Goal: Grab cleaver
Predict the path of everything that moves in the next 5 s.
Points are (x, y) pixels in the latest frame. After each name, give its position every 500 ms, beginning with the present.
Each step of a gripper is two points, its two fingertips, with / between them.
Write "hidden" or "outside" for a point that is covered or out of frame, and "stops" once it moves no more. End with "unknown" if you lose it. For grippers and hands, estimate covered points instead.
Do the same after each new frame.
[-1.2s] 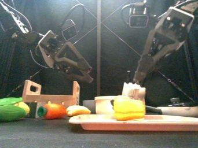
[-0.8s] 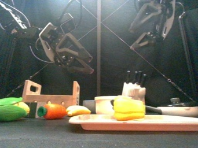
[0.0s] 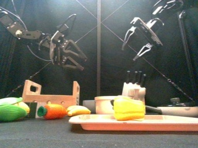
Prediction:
toy cleaver with black handle: (127, 86) (127, 86) (127, 86) (127, 86) (128, 85) (127, 85) (127, 86) (127, 86) (127, 85) (127, 84) (127, 80)
left gripper: (86, 59)/(83, 69) (84, 63)/(80, 72) (83, 64)/(79, 74) (82, 65)/(78, 75) (81, 66)/(78, 75) (81, 66)/(78, 76) (81, 67)/(77, 76) (80, 67)/(78, 76) stops
right gripper: (123, 50)/(134, 60) (118, 63)/(131, 70) (118, 66)/(131, 70) (117, 70)/(131, 73) (117, 73)/(131, 74) (120, 74)/(130, 75) (123, 76)/(129, 76) (126, 79)/(130, 79) (127, 78)/(130, 78) (127, 75)/(130, 76) (126, 70)/(128, 71)

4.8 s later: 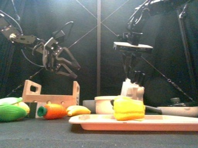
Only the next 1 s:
toy cleaver with black handle: (127, 82) (127, 77) (128, 71)
right gripper: (126, 73)/(129, 73) (126, 67)/(128, 68) (127, 62)/(130, 62)

